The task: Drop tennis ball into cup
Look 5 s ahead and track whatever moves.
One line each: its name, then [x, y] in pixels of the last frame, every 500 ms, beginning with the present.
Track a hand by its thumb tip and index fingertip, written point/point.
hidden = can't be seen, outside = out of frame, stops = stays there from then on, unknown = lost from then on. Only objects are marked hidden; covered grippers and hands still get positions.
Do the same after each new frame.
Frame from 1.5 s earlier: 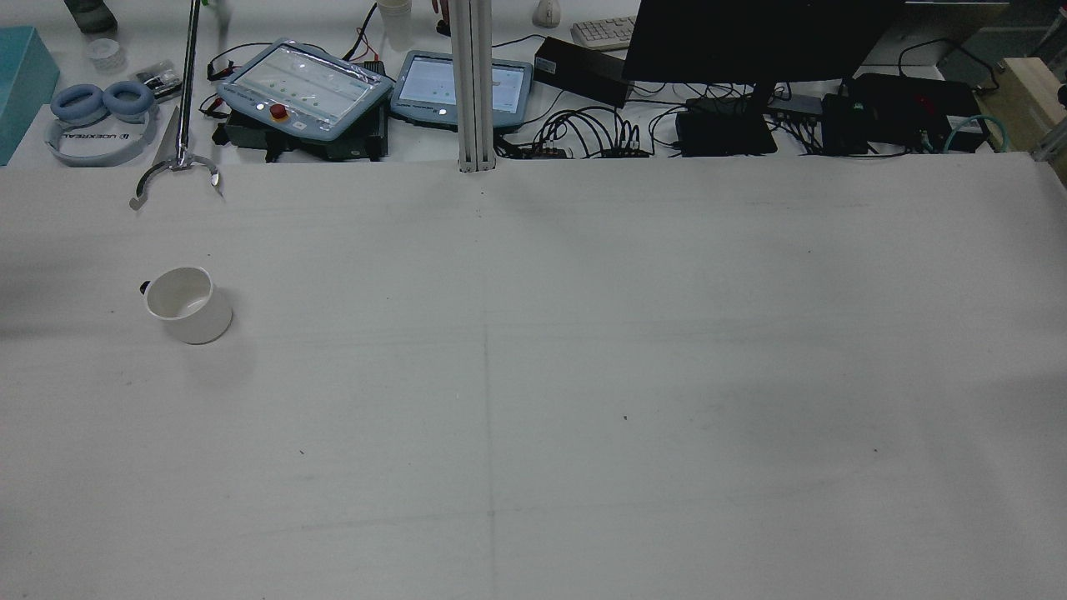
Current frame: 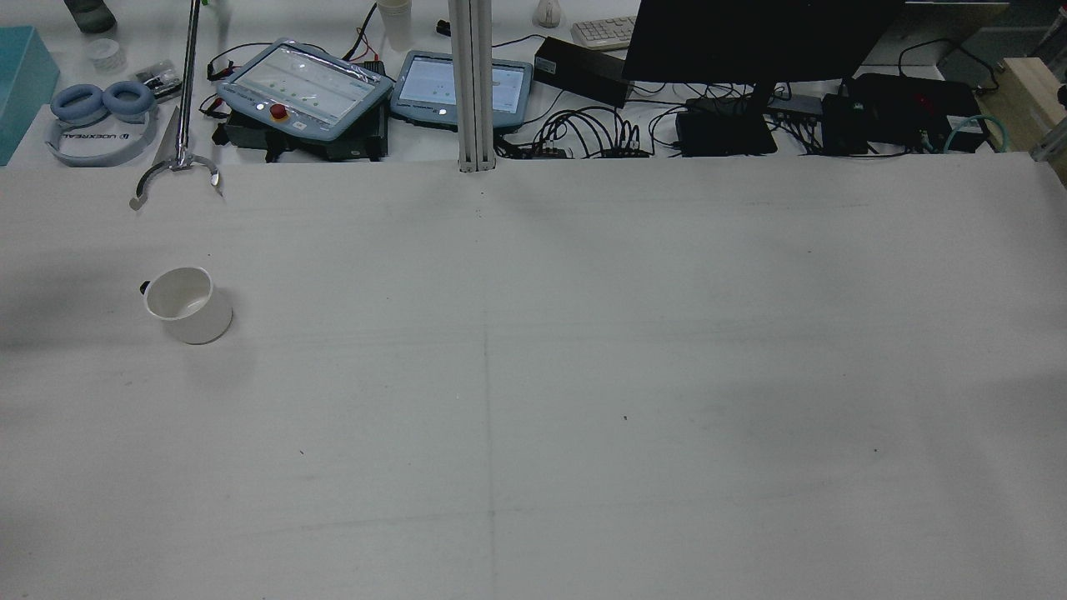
yellow tennis ball: hidden hidden [35, 210] [66, 223] [101, 245] [147, 267] [162, 274] [176, 281] [186, 305] [193, 310] [193, 312]
black and white robot hand: outside [0, 238]/[15, 122] [58, 262]/[86, 144] [105, 281]/[138, 166] [138, 300]/[168, 188] [173, 319]/[206, 206] [180, 317]/[213, 203] [187, 316]/[219, 201] [173, 301]/[206, 187] [145, 280]/[175, 170] outside

